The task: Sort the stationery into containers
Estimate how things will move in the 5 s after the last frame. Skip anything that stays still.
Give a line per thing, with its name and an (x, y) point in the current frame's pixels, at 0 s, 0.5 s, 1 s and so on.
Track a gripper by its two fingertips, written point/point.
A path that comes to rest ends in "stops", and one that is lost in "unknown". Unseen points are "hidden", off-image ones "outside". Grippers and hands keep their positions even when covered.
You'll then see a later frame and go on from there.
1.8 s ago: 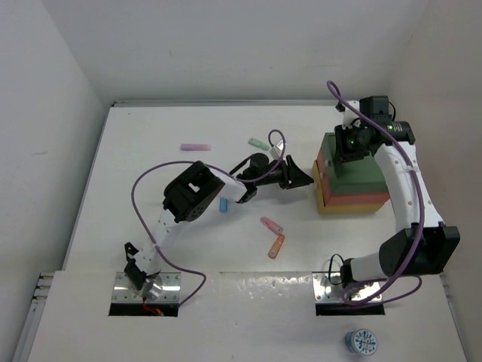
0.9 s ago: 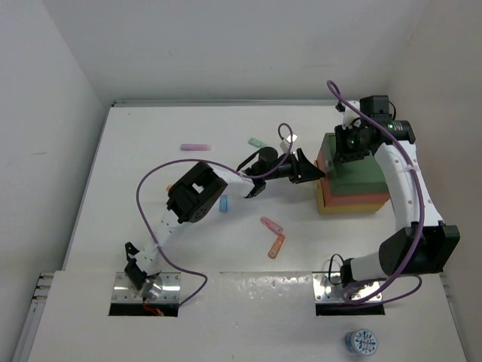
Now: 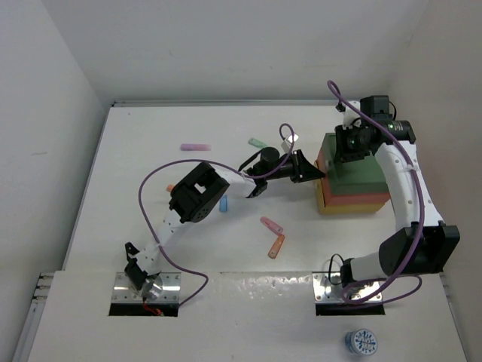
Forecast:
red drawer: (352, 176) (347, 176) (332, 177) (325, 177) stops
left gripper: (324, 177)/(325, 175) (319, 177)/(319, 176) (304, 178)/(304, 177) (295, 179)/(297, 177) (283, 176)/(290, 173) (244, 151)/(253, 146) (184, 145)/(195, 141) (184, 150)/(194, 147) (200, 154)/(211, 152) (193, 147)/(203, 143) (182, 152)/(193, 149)
right gripper: (337, 158)/(340, 162) (337, 158)/(340, 162) (338, 159)/(341, 163) (338, 159)/(342, 163) (336, 159)/(345, 162) (335, 161)/(346, 163) (329, 160)/(339, 166) (325, 167)/(334, 173) (325, 170)/(335, 177) stops

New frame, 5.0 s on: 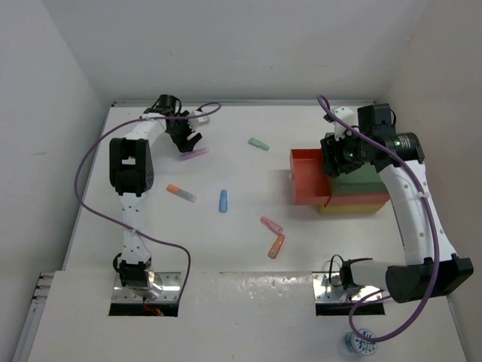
pink-purple highlighter: (194, 154) (203, 165) (205, 164) (205, 164) (206, 164) (239, 154) (293, 151) (302, 152) stops
left gripper: (182, 152)/(193, 149) (186, 169)/(198, 169) (195, 155)/(203, 151) (205, 161)/(212, 161) (203, 163)/(211, 164) (240, 156)/(245, 154) (293, 156)/(296, 153) (302, 157)/(305, 154) (302, 157)/(305, 154) (304, 160)/(307, 157) (233, 140)/(242, 135)
right gripper: (323, 172)/(333, 178) (322, 173)/(332, 178) (322, 175)/(332, 180) (322, 174)/(332, 179) (321, 169)/(331, 176) (321, 159)/(333, 172) (311, 153)/(327, 165) (302, 148)/(317, 158) (301, 142)/(314, 149) (302, 141)/(310, 146) (298, 137)/(307, 142)

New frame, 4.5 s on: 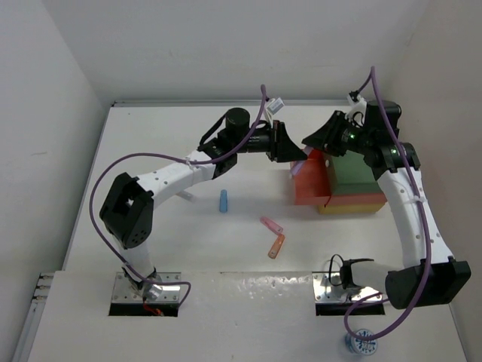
pink-purple highlighter: (304, 155) (304, 152) (306, 168) (303, 173) (300, 178) stops
grey highlighter with orange cap: (182, 193) (182, 193) (182, 193) (182, 193) (182, 193) (183, 191) (202, 171) (230, 148) (248, 142) (254, 141) (299, 154)
left gripper: (305, 160)/(308, 157) (234, 141)/(243, 135) (193, 156)/(204, 150) (179, 171)/(189, 171) (166, 186)/(176, 190) (172, 197)/(178, 198) (193, 179)/(199, 178) (225, 160)/(230, 157) (245, 152)/(249, 149) (247, 156)/(254, 152) (237, 159)/(248, 153)
right gripper: (302, 141)/(310, 146) (298, 137)/(307, 142) (299, 153)/(306, 154) (292, 149)/(302, 148) (287, 146)/(299, 143) (286, 145)/(298, 144) (279, 144)/(293, 147) (259, 138)/(275, 143) (246, 136)/(262, 141) (251, 136)/(260, 140) (294, 148)/(301, 151)

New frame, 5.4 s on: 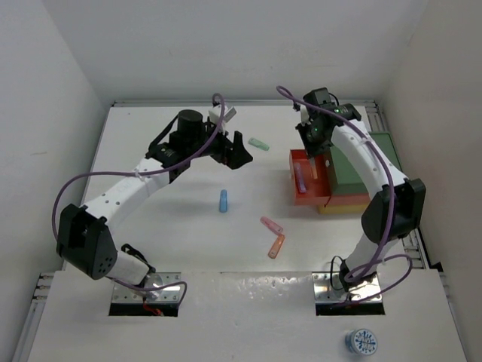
grey highlighter with orange cap: (313, 165) (313, 169) (314, 173) (316, 176) hidden hidden hidden hidden hidden hidden hidden
red drawer: (322, 177) (325, 177) (327, 177) (332, 177) (348, 177) (354, 176) stops
left gripper: (240, 166)/(253, 159) (260, 170)/(270, 165) (280, 174)/(288, 170) (298, 177)/(304, 175) (314, 179)/(321, 177) (319, 186)/(327, 184) (316, 168)/(320, 166) (321, 168)/(325, 165) (326, 168)/(331, 165) (328, 164)/(334, 161) (332, 167)/(335, 165)
right gripper: (308, 155)/(314, 155) (318, 155)/(323, 157) (328, 155)/(332, 158) (335, 155)/(339, 159) (337, 155)/(341, 158) (338, 156)/(342, 160) (337, 157)/(341, 161) (338, 162)/(342, 165) (338, 166)/(342, 169) stops

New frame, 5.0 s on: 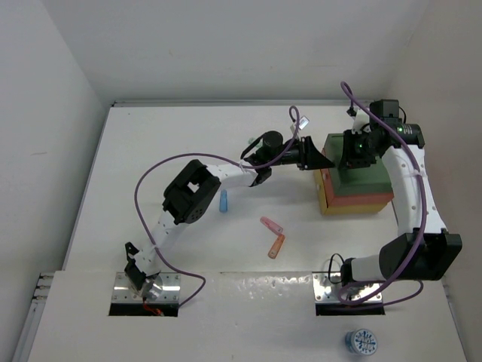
green drawer: (358, 165) (357, 165) (346, 166) (336, 166) (326, 167) stops
left gripper: (332, 167)/(335, 165) (331, 168)/(333, 166) (319, 169)/(321, 167) (308, 170)/(310, 167) (298, 170)/(299, 167) (281, 163)/(288, 161) (261, 135)/(273, 132) (250, 135)/(263, 131) (243, 145)/(257, 142) (244, 150)/(259, 147) (244, 160)/(256, 159)
right gripper: (339, 167)/(343, 170) (339, 167)/(343, 170) (338, 166)/(342, 169) (338, 165)/(342, 168) (338, 165)/(342, 168) (339, 164)/(344, 167) (336, 155)/(345, 158) (331, 151)/(342, 154) (327, 149)/(339, 152) stops

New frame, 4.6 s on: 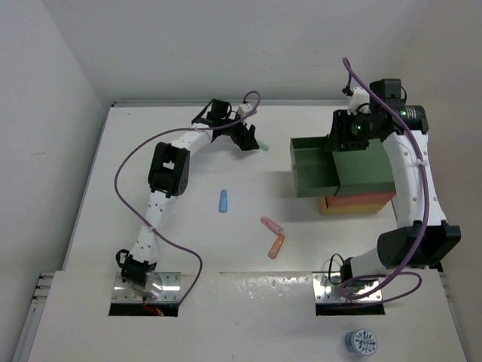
small mint-green cutter: (259, 144) (264, 153) (263, 153) (261, 154) (250, 168) (257, 131) (256, 131) (269, 136) (301, 153) (310, 164) (300, 170)
left gripper: (244, 150)/(259, 147) (244, 162)/(256, 161) (251, 162)/(262, 161) (253, 161)/(260, 158) (244, 176)/(249, 173) (252, 142)/(255, 139) (252, 141)/(255, 138) (241, 150)/(253, 144) (226, 178)/(236, 173) (218, 194)/(228, 193) (218, 206)/(228, 209)
right gripper: (325, 148)/(336, 152) (325, 148)/(336, 152) (325, 148)/(336, 152) (323, 147)/(335, 151) (311, 139)/(326, 146) (270, 128)/(287, 135) (255, 125)/(270, 130) (266, 127)/(274, 131) (297, 146)/(304, 147) (308, 157)/(316, 156) (305, 161)/(318, 158)

